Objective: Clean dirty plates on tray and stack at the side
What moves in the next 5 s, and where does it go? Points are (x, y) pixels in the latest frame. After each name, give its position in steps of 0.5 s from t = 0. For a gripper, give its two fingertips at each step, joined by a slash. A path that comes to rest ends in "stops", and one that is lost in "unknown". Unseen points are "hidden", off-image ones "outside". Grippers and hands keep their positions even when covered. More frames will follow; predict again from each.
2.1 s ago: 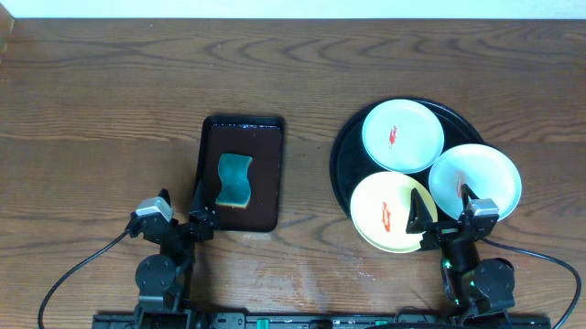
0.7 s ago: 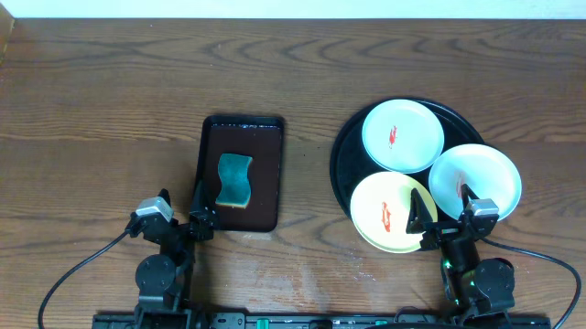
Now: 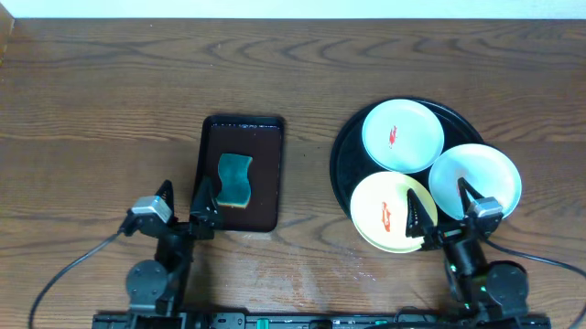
yellow plate: (394, 212) (394, 212) (394, 212) (394, 212) (389, 196) (386, 187) stops
robot's left gripper: (171, 182)/(207, 179) (163, 165)/(204, 154) (193, 165)/(230, 155) (194, 164)/(232, 155) (195, 164)/(232, 155) (195, 165)/(232, 156) (202, 166)/(235, 159) (220, 180)/(240, 176) (234, 182)/(237, 182) (219, 183)/(239, 179) (235, 185)/(238, 185)
robot's right gripper: (411, 190)/(458, 181) (408, 156)/(459, 146) (389, 172)/(433, 171) (414, 208)/(443, 218) (424, 207)/(424, 207) (419, 199)/(419, 199) (420, 191)/(420, 191) (424, 185)/(424, 185) (424, 186)/(424, 186) (424, 188)/(425, 189) (422, 189)/(426, 190)

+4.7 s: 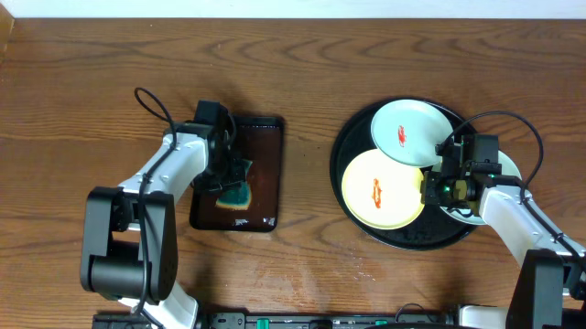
green and yellow sponge: (234, 184) (234, 176) (266, 158) (315, 164) (364, 171) (385, 184) (370, 180) (360, 168) (371, 181) (375, 189) (360, 179)
yellow plate: (384, 188) (384, 189) (381, 189) (379, 187) (377, 186) (377, 185) stops
light blue plate: (477, 185) (478, 185) (478, 185) (478, 185) (478, 186) (478, 186) (476, 188) (473, 197) (473, 196) (472, 197) (469, 202)
robot's left gripper: (230, 187)/(237, 185) (234, 179)/(237, 178) (278, 144)/(281, 144) (330, 147)/(333, 147) (364, 169)/(367, 169) (389, 184)/(391, 184) (365, 183)/(368, 183) (354, 165)/(356, 166) (396, 188)/(398, 189) (365, 190)/(367, 190) (344, 169)/(347, 170)
robot's right gripper: (423, 189)/(426, 189) (422, 190)/(427, 191) (418, 189)/(418, 189) (414, 182)/(418, 182) (415, 184)/(415, 184) (415, 184)/(415, 184) (414, 186)/(414, 186) (412, 187)/(412, 187) stops

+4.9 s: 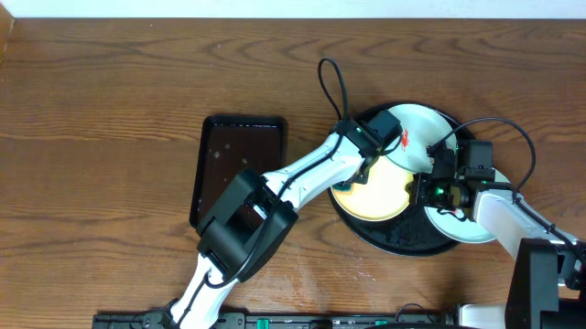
green and yellow sponge: (353, 175) (386, 191) (370, 188) (322, 166) (259, 136) (247, 162) (248, 170) stops
yellow plate: (373, 183) (373, 187) (374, 187) (374, 190) (374, 195) (394, 182) (394, 173) (383, 147) (380, 144) (370, 155) (357, 169)
robot's left gripper: (338, 170)/(340, 170) (394, 187)/(397, 187) (369, 193)/(371, 194) (336, 161)/(339, 162) (257, 125)/(260, 124) (231, 150)/(243, 149) (226, 149)/(245, 146) (199, 140)/(241, 135) stops
robot's right gripper: (410, 188)/(410, 188) (410, 188)/(410, 188) (410, 189)/(410, 189) (410, 188)/(410, 188) (415, 192)/(415, 192) (443, 178)/(443, 178) (437, 167)/(437, 167) (419, 149)/(419, 149) (410, 141)/(410, 141) (394, 146)/(394, 146) (390, 160)/(390, 160)

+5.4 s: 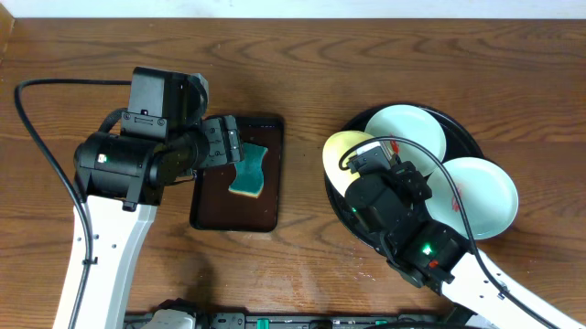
yellow plate: (359, 167) (358, 166) (363, 158) (366, 160) (376, 162) (438, 166) (500, 170) (554, 173) stops
robot's right gripper: (395, 157)/(395, 157) (393, 159)/(393, 159) (396, 147)/(396, 147) (391, 155)/(391, 155) (392, 156)/(392, 156) (457, 146)/(457, 146) outside (573, 186)/(579, 200) (486, 185)/(504, 197) (514, 191)/(531, 202) (510, 214)/(515, 218)

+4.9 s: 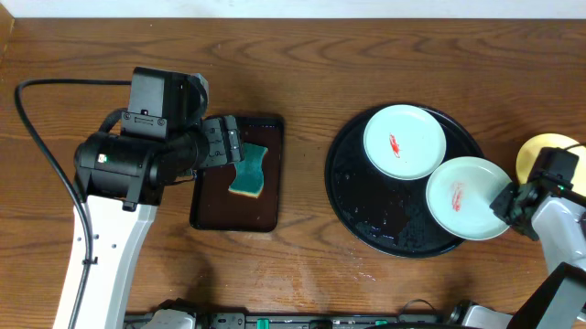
light blue plate: (405, 142) (398, 145) (366, 161) (353, 167) (353, 167) (353, 167) (353, 167) (353, 167) (355, 163) (359, 165) (370, 177)
light blue plate: (472, 198) (467, 194) (420, 194) (433, 164) (456, 153) (465, 149) stops
robot's right gripper: (507, 212)/(516, 218) (507, 218)/(507, 218) (439, 197)/(439, 197) (473, 178)/(473, 178) (499, 164)/(513, 173) (438, 160)/(455, 163) (391, 161)/(398, 159) (377, 144)/(393, 132) (380, 142)/(380, 142) (408, 158)/(408, 158) (412, 181)/(422, 186)

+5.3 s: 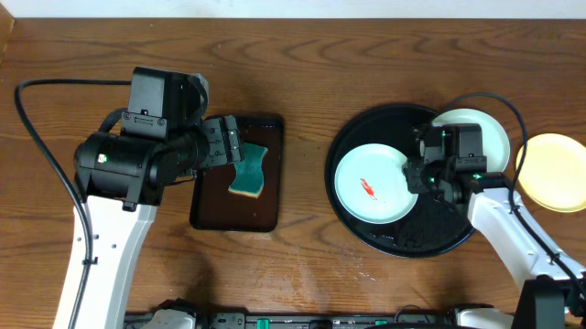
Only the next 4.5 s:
light blue plate: (465, 149) (465, 149) (465, 149) (471, 162) stops
robot's left gripper: (199, 140)/(242, 135) (199, 140)/(242, 135) (199, 140)/(242, 135) (199, 140)/(242, 135) (199, 140)/(242, 135) (199, 140)/(242, 135) (207, 148)/(248, 142) (220, 169)/(253, 163) (231, 160)/(259, 157) (246, 177)/(256, 176)
robot's right gripper: (404, 168)/(417, 166) (395, 166)/(405, 162) (398, 159)/(413, 151) (407, 163)/(407, 163) (419, 187)/(419, 187) (407, 186)/(415, 186) (401, 200)/(422, 202) (411, 196)/(425, 199) (412, 188)/(412, 188) (412, 189)/(412, 189)

